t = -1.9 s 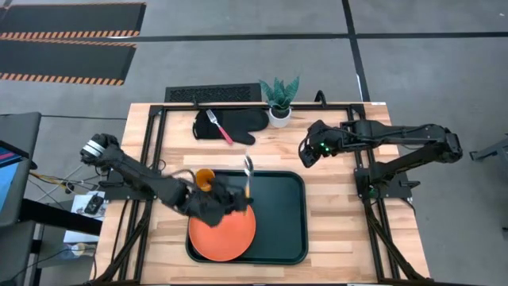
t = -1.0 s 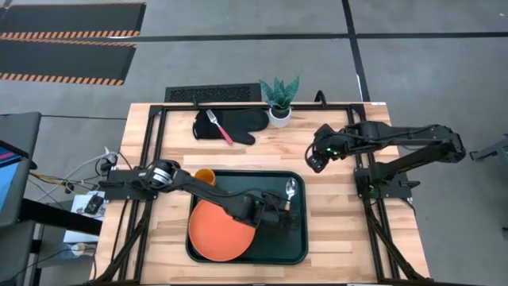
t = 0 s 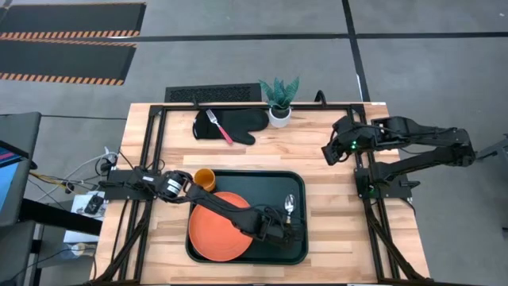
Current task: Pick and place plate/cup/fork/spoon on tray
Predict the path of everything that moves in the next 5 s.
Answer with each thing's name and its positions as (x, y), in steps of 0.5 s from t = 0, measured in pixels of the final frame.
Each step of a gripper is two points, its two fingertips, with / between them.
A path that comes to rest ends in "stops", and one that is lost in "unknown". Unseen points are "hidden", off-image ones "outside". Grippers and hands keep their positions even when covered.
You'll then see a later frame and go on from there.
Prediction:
robot's left gripper: (290, 231)/(293, 232) (291, 237)/(294, 237) (290, 237)/(297, 237) (290, 236)/(297, 236) (292, 235)/(299, 235) (293, 208)/(300, 209) (239, 131)/(246, 130) (227, 124)/(232, 121) (222, 136)/(227, 132) stops
robot's right gripper: (321, 149)/(330, 143) (321, 149)/(330, 143) (321, 149)/(330, 143) (321, 149)/(330, 143) (322, 150)/(330, 143) (326, 148)/(334, 141) (331, 144)/(339, 138) (330, 136)/(339, 131) (331, 132)/(341, 126) stops

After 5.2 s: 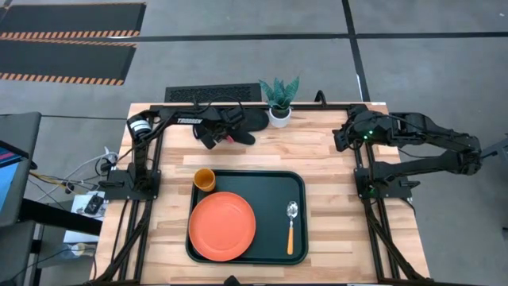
fork with pink handle: (220, 127) (224, 125) (238, 131) (258, 155) (272, 191) (276, 203) (276, 210) (277, 217) (278, 223) stops
robot's left gripper: (223, 136)/(227, 132) (225, 135)/(227, 134) (238, 134)/(240, 133) (261, 167)/(263, 166) (277, 199)/(279, 198) (281, 212)/(283, 211) (279, 217)/(281, 217) (278, 225)/(281, 225) (279, 232)/(281, 232) stops

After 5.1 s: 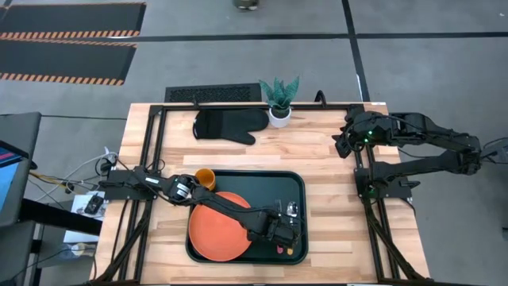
robot's left gripper: (277, 234)/(283, 234) (276, 221)/(283, 222) (247, 146)/(253, 152) (167, 117)/(170, 123) (175, 147)/(176, 152) (194, 178)/(192, 184) stops
robot's right gripper: (331, 137)/(340, 129) (328, 136)/(335, 127) (349, 105)/(356, 94) (345, 110)/(348, 102) (322, 125)/(326, 119) (316, 141)/(318, 135) (312, 147)/(316, 141) stops

